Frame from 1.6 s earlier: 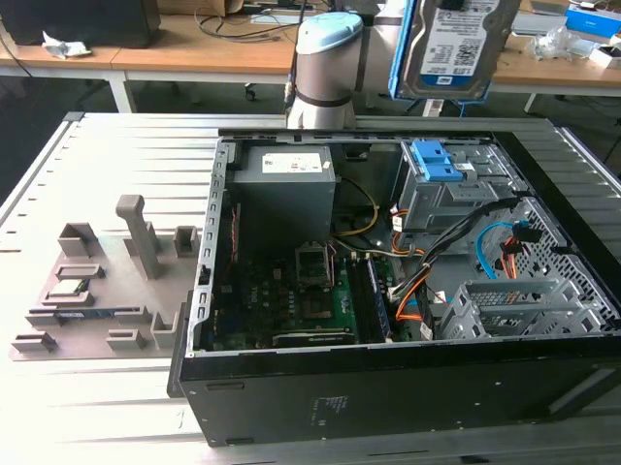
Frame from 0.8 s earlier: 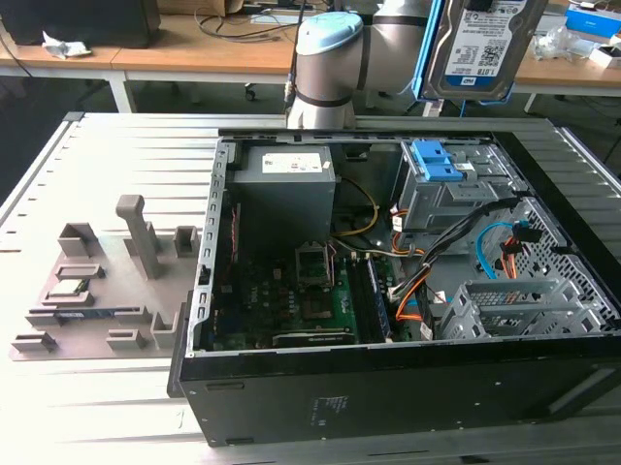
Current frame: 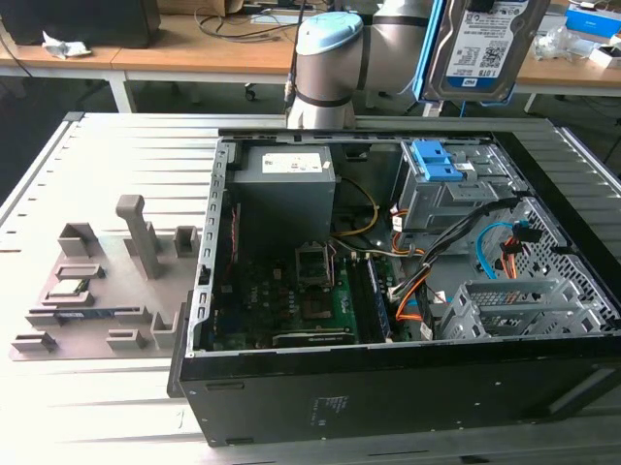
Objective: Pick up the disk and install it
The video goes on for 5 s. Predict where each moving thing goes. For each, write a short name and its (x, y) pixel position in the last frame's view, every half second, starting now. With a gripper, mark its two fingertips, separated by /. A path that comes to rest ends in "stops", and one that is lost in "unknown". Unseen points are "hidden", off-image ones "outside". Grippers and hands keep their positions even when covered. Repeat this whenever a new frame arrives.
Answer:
hard disk in blue caddy: (482, 37) (490, 42) (497, 47) (504, 52) (507, 55) (512, 58) (516, 61) (520, 64) (524, 67) (528, 70) (532, 73)
black two-finger gripper: (479, 11)/(472, 4) (487, 17)/(478, 9) (494, 23)/(485, 14) (501, 29)/(491, 20) (504, 32)/(494, 22) (508, 36)/(498, 26) (512, 39)/(501, 29) (516, 43)/(505, 33) (520, 47)/(508, 36) (524, 50)/(512, 40) (527, 54)/(515, 43)

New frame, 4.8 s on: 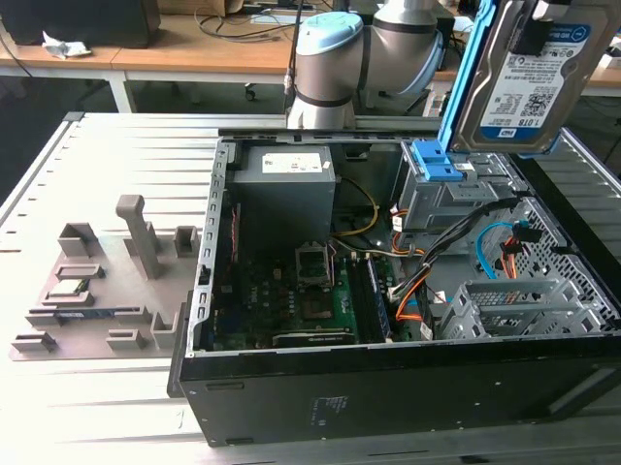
hard disk in blue caddy: (531, 72) (534, 74) (537, 77) (540, 79) (545, 85) (551, 91) (559, 98) (566, 106) (575, 115) (584, 125) (590, 133)
black two-finger gripper: (526, 52)/(514, 42) (529, 56)/(517, 45) (533, 59)/(521, 48) (536, 62)/(523, 50) (541, 68)/(529, 55) (547, 73)/(534, 60) (555, 81)/(541, 68) (564, 90)/(550, 76) (575, 101)/(560, 86) (586, 112)/(570, 96) (595, 122)/(579, 105)

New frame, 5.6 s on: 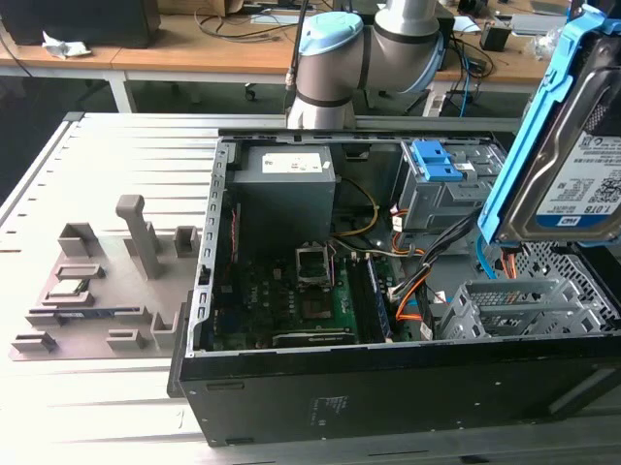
hard disk in blue caddy: (597, 143) (595, 154) (592, 165) (590, 175) (596, 179) (603, 181) (610, 184) (612, 186) (614, 189) (613, 193) (612, 197)
black two-finger gripper: (606, 134)/(589, 116) (605, 145)/(587, 127) (603, 155)/(585, 137) (601, 166)/(584, 148) outside outside outside outside outside outside outside

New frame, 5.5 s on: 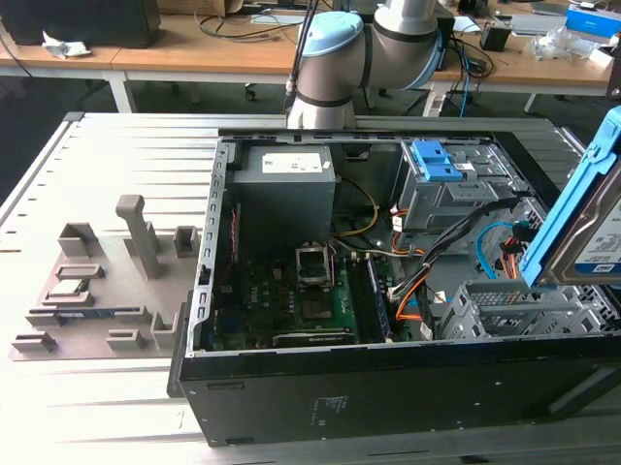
hard disk in blue caddy: (611, 201) (609, 207) (605, 211) (600, 218) (595, 226) (592, 230) (590, 231) (587, 230) (581, 227) (576, 223) (571, 219)
black two-finger gripper: outside outside (619, 212)/(608, 193) (618, 218)/(602, 198) (613, 225)/(596, 205) (607, 229)/(590, 209) (605, 230)/(588, 210) (601, 229)/(585, 210) (594, 226)/(578, 207) (588, 223)/(572, 204) (583, 220)/(567, 202)

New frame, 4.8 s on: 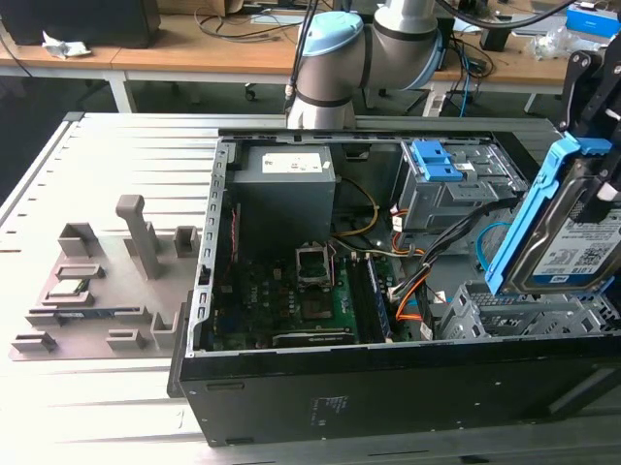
hard disk in blue caddy: (572, 221) (568, 217) (567, 216) (568, 217) (567, 219) (566, 220) (565, 222) (559, 224) (553, 230) (548, 236) (542, 246)
black two-finger gripper: (584, 221)/(569, 202) (581, 219)/(565, 200) (580, 219)/(564, 200) (580, 220)/(565, 201) (579, 221)/(564, 203) (578, 223)/(562, 205) (577, 224)/(561, 206) (569, 227)/(554, 210) (563, 232)/(549, 214) (558, 237)/(544, 220) (550, 246)/(538, 229)

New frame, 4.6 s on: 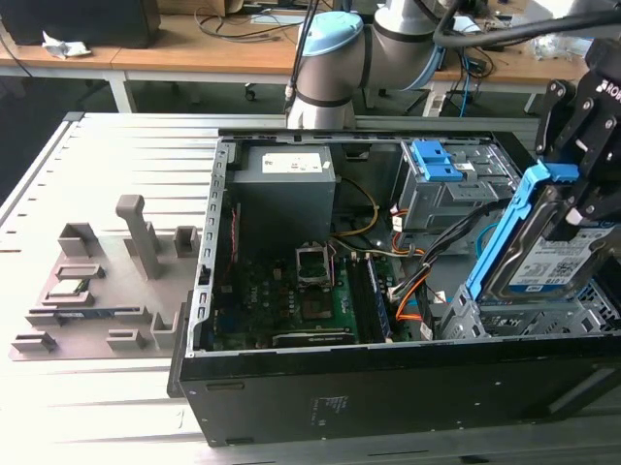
hard disk in blue caddy: (547, 237) (541, 248) (535, 259) (530, 267) (527, 270) (524, 277) (508, 308) (505, 314) stops
black two-finger gripper: (557, 238)/(543, 221) (549, 248)/(536, 231) (540, 260)/(528, 243) (533, 270)/(522, 253) (530, 274)/(519, 257) (529, 275)/(517, 256) (525, 268)/(512, 245) (536, 264)/(522, 240) (554, 259)/(539, 235) (548, 241)/(534, 219) (545, 232)/(531, 210)

